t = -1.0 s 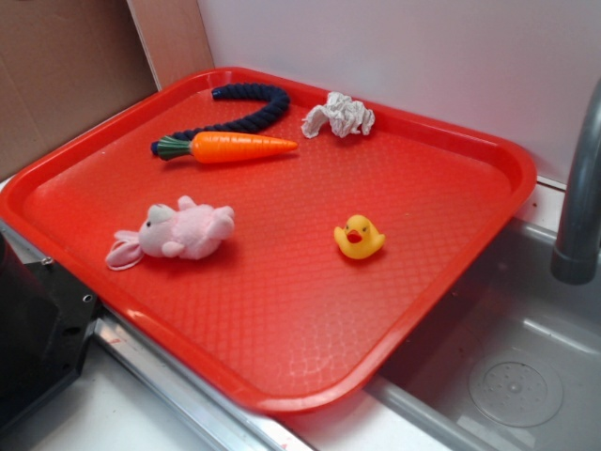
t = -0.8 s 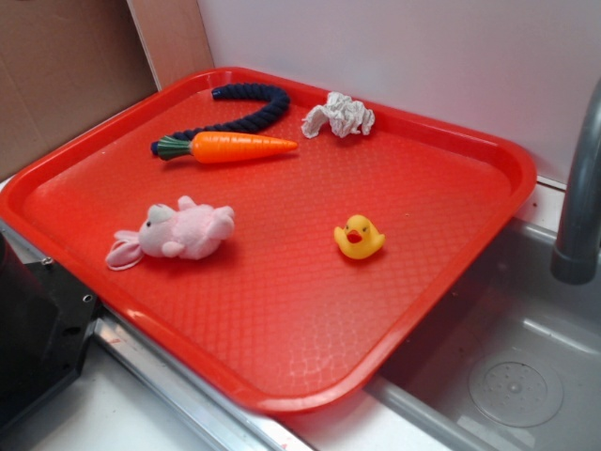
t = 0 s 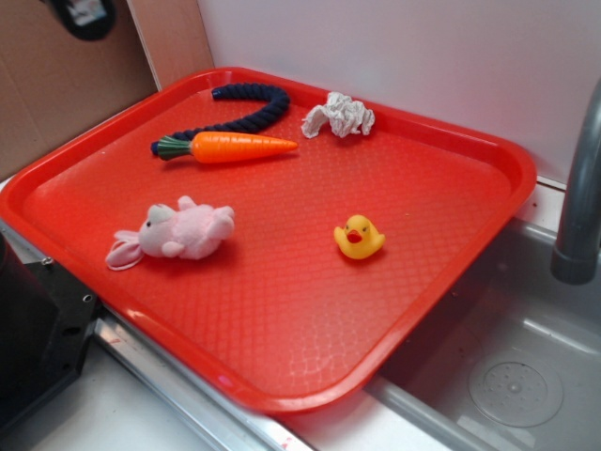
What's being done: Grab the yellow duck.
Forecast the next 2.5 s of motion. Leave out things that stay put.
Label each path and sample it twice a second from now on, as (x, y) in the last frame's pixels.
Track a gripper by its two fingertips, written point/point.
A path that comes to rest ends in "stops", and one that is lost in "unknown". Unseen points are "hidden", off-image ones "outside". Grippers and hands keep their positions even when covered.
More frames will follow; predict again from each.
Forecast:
yellow rubber duck: (359, 238) (359, 238) (359, 238) (359, 238) (342, 215) (308, 163)
robot's right gripper: (77, 4)/(109, 27) (200, 71)/(263, 99) (295, 150)/(366, 184) (324, 215)/(392, 249) (333, 235)/(381, 257) (304, 185)/(347, 201)

